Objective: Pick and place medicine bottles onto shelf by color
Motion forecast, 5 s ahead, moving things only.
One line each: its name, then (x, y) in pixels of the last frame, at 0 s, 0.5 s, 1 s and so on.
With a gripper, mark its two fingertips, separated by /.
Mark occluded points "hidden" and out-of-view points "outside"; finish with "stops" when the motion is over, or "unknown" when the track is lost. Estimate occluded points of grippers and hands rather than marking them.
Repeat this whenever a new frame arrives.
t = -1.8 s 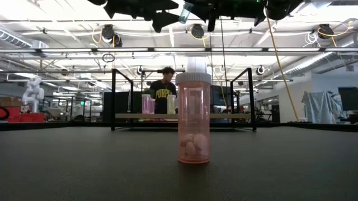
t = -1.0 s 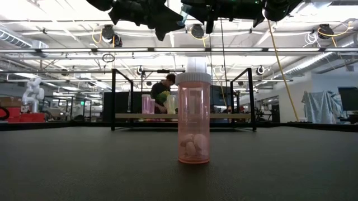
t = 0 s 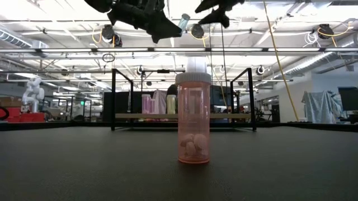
blue medicine bottle: (182, 25) (186, 31) (189, 32) (189, 32) (188, 34) (188, 34) (186, 42) (170, 127) stops
robot's left gripper: (182, 34)/(182, 31) (185, 42)/(184, 39) (187, 42)/(187, 39) (188, 42)/(187, 39) (186, 44)/(185, 41) (186, 44)/(185, 41) (171, 55)/(174, 50) (158, 30)/(162, 25) (133, 43)/(142, 36) (119, 53)/(133, 42) (143, 90)/(162, 81)
robot's right gripper: (195, 13)/(199, 24) (192, 13)/(193, 22) (192, 21)/(191, 28) (193, 28)/(192, 32) (191, 25)/(190, 31) (191, 26)/(190, 30) (195, 40)/(194, 43) (196, 42)/(196, 45) (172, 51)/(175, 58) (184, 21)/(186, 30) (214, 32)/(216, 41)

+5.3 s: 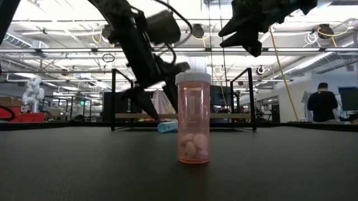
blue medicine bottle: (169, 127) (166, 127) (166, 119) (176, 65) (183, 22) (187, 0) (186, 1) (185, 19) (183, 42) hidden hidden
robot's left gripper: (157, 117)/(177, 110) (158, 136)/(170, 134) (160, 131)/(167, 129) (172, 80)/(176, 75) (191, 4)/outside (191, 2)/outside (191, 3)/outside (189, 12)/outside (151, 26)/(154, 12) (130, 34)/(136, 24) (131, 37)/(137, 29)
robot's right gripper: (219, 37)/(221, 46) (219, 37)/(221, 46) (217, 34)/(219, 43) outside outside outside/(192, 0) outside outside (181, 47)/(182, 51) (186, 92)/(187, 92) (188, 96)/(190, 96)

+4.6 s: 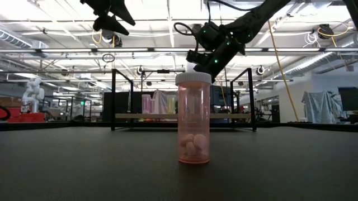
robot's left gripper: (130, 35)/(135, 26) (133, 36)/(138, 28) (136, 36)/(142, 29) (136, 37)/(142, 30) (136, 37)/(142, 30) (137, 37)/(143, 28) (137, 37)/(143, 28) (137, 37)/(143, 28) (147, 24)/(150, 8) (154, 37)/(151, 9) (143, 34)/outside
robot's right gripper: (187, 95)/(188, 95) (188, 96)/(190, 96) (190, 97)/(191, 97) (191, 98)/(192, 98) (191, 98)/(192, 98) (191, 97)/(191, 97) (191, 98)/(192, 98) (191, 84)/(192, 85) (196, 33)/(197, 39) outside/(199, 4) outside

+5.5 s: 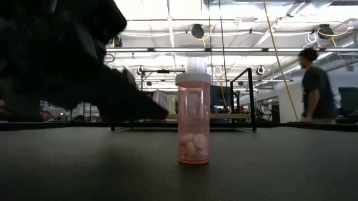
orange medicine bottle: (194, 118) (194, 118) (196, 118) (197, 117) (196, 102) (199, 63) (202, 38) (201, 39) (186, 66) (161, 109) (159, 123)
robot's left gripper: (164, 109)/(145, 96) (210, 151)/(202, 159) (212, 155)/(211, 157) (215, 154)/(214, 156) (214, 147)/(213, 147) (216, 87)/(215, 81) (218, 58)/(218, 50) (218, 60)/(219, 52) (217, 60)/(218, 52) (205, 64)/(206, 55) (175, 98)/(175, 95)
robot's right gripper: outside outside outside outside outside outside outside (200, 5)/(189, 28) (197, 19)/(191, 32) (199, 25)/(194, 36) (194, 24)/(190, 36)

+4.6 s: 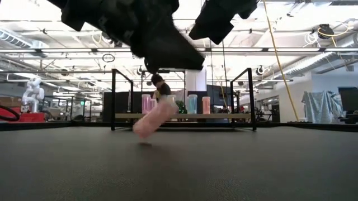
orange medicine bottle: (156, 118) (160, 125) (164, 131) (166, 131) (181, 106) (199, 0) hidden hidden hidden hidden (208, 25)
robot's left gripper: (202, 64)/(203, 56) (160, 114)/(160, 111) (160, 137)/(159, 136) (159, 140)/(160, 140) (178, 114)/(179, 111) outside outside outside outside outside (203, 16)/outside
robot's right gripper: (198, 26)/(193, 37) (194, 24)/(190, 36) (196, 27)/(192, 39) (197, 22)/(193, 35) outside/(210, 6) outside outside outside outside outside outside/(206, 6)

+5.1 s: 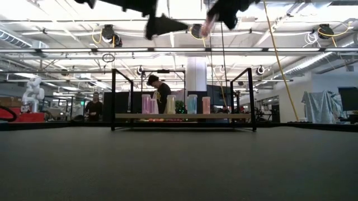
orange medicine bottle: (208, 25) (203, 84) (208, 99) (208, 104) stops
robot's left gripper: (193, 22)/outside (145, 37)/(155, 24) (139, 45)/(149, 37) (137, 47)/(148, 40) (137, 47)/(148, 39) (136, 42)/(147, 34) (130, 32)/(137, 27) (110, 29)/(110, 29) (94, 52)/(94, 52) (92, 57)/(92, 57) (82, 54)/(81, 53)
robot's right gripper: (207, 13)/(206, 19) (200, 80)/(201, 80) (205, 93)/(205, 94) (206, 101)/(206, 102) (206, 100)/(206, 101) (204, 65)/(207, 69) outside (251, 23)/(251, 23) (268, 26)/(268, 26) (275, 31)/(275, 31) (277, 52)/(277, 52)

